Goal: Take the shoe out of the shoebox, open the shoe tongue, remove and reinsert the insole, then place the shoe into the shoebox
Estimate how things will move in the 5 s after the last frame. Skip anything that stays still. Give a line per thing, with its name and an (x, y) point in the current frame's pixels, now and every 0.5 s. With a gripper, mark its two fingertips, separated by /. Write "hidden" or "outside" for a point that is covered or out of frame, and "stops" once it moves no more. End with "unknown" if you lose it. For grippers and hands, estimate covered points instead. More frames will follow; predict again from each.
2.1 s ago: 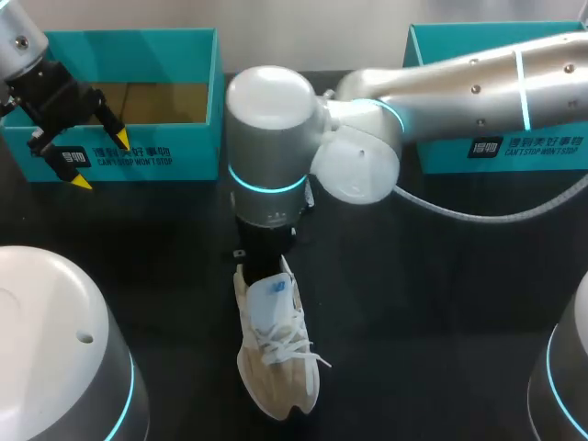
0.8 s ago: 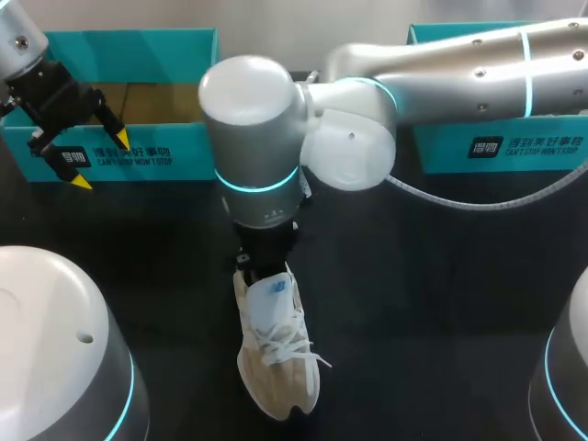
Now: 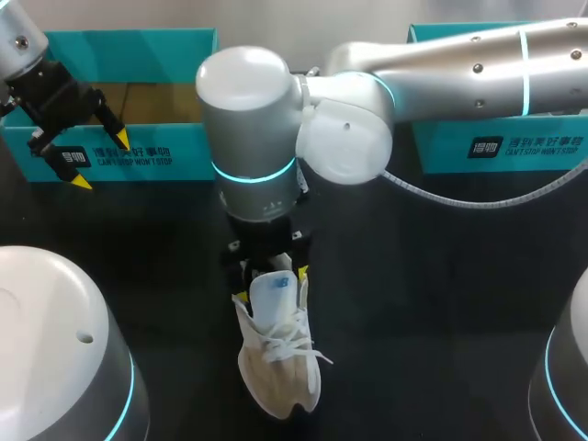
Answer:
robot's right gripper: (248, 302)/(294, 283) (242, 307)/(290, 287) (242, 314)/(292, 293) (243, 326)/(295, 306) (241, 346)/(298, 329) (257, 338)/(285, 329) (266, 322)/(278, 318) (271, 308)/(282, 304) (267, 312)/(278, 308) (267, 326)/(277, 322) (264, 299)/(274, 291)

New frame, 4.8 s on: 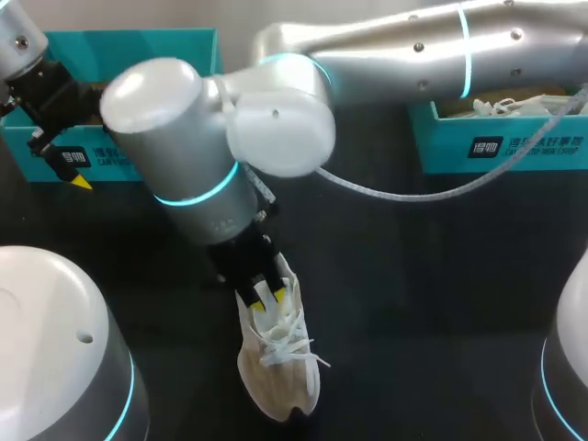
white and beige sneaker: (277, 333) (277, 333) (277, 333) (277, 333) (277, 333) (277, 333) (277, 333) (276, 332) (273, 323) (299, 278) (327, 225)
robot's right gripper: (265, 313)/(276, 306) (262, 293)/(280, 271) (265, 267)/(276, 218) (276, 262)/(268, 213) (261, 258)/(252, 214) (260, 266)/(252, 224) (263, 272)/(257, 233) (260, 273)/(257, 242) (261, 261)/(261, 255) (289, 213)/(288, 205) (315, 144)/(314, 136)

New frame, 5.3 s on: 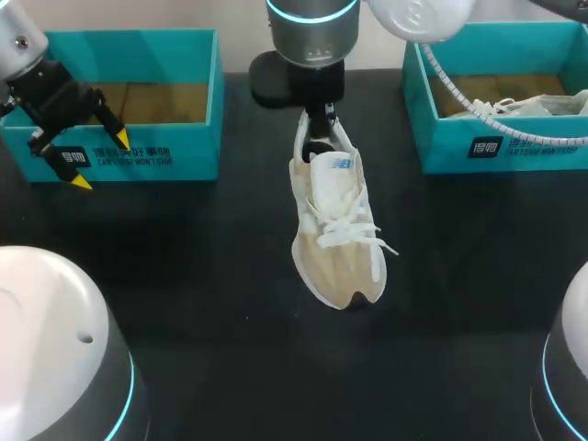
white and beige sneaker: (336, 214) (392, 133) (447, 77) (451, 72) (500, 24) (505, 6) (499, 3) (492, 5) (473, 9) (482, 7) (492, 4)
robot's right gripper: (320, 142)/(319, 135) (372, 69)/(371, 61) (422, 23)/(421, 17) (434, 18)/(432, 11) outside outside outside outside outside outside outside

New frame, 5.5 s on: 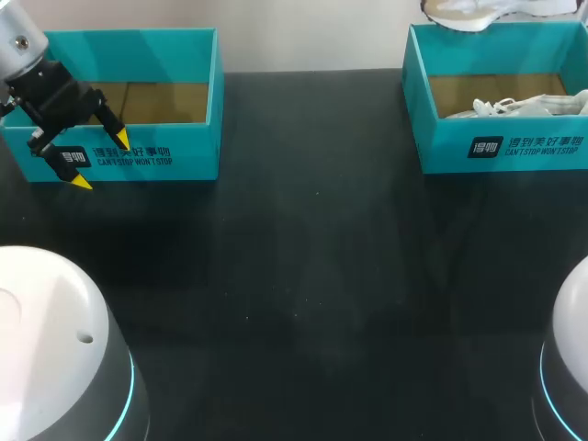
white and beige sneaker: (501, 2) (519, 15) (514, 29) (511, 47) (505, 56) (505, 57) (503, 70) (501, 81) stops
robot's right gripper: outside outside (586, 25)/outside (581, 45)/outside (573, 54)/(580, 52) (568, 50)/(575, 48) (570, 63)/(577, 62) (563, 79)/(570, 78) (559, 86)/(566, 85) stops

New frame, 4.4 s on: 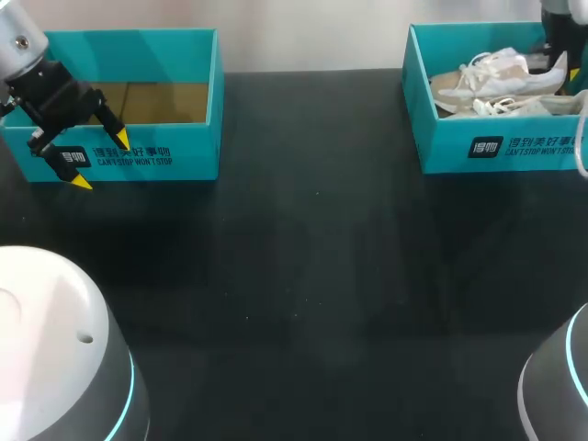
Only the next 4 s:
robot's right gripper: (560, 86)/(567, 85) (563, 87)/(570, 86) (557, 94)/(564, 93) (552, 92)/(560, 91) (541, 84)/(578, 79) (538, 61)/(580, 57) (539, 41)/(583, 39) (534, 37)/(579, 36) (523, 52)/(571, 50)

